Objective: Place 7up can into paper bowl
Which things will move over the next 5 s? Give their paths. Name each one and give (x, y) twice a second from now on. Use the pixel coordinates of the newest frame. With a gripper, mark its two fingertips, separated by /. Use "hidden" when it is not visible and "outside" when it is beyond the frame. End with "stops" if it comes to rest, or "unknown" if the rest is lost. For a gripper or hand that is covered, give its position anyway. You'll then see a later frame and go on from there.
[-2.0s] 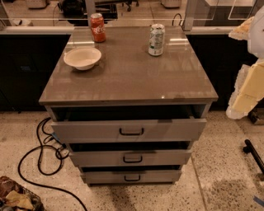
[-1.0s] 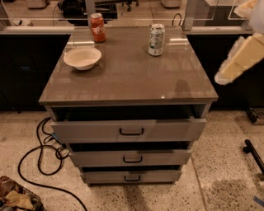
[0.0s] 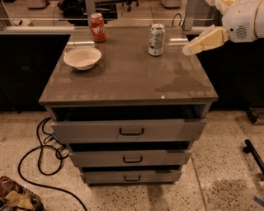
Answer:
robot gripper with yellow fingers: (186, 51)/(216, 1) (183, 49)/(214, 1) (177, 43)/(208, 0) (170, 41)/(203, 5) (162, 40)/(194, 11) (156, 41)/(187, 18) (151, 44)/(183, 27) (148, 44)/(180, 29) (146, 44)/(177, 29) (148, 41)/(167, 31) (149, 39)/(160, 33)

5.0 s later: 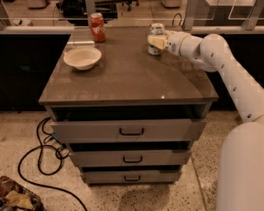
green and silver 7up can: (156, 39) (155, 39) (153, 39) (150, 32) (143, 24) (133, 18) (118, 17) (103, 23) (90, 29) (89, 36) (87, 42)
robot gripper with yellow fingers: (149, 39)/(160, 33) (148, 39)/(158, 33) (146, 39)/(156, 33) (142, 31)/(153, 25) (135, 23)/(146, 17) (124, 17)/(136, 10) (109, 16)/(120, 9) (94, 23)/(105, 15) (81, 29)/(92, 21) (81, 37)/(90, 27) (80, 44)/(89, 34)

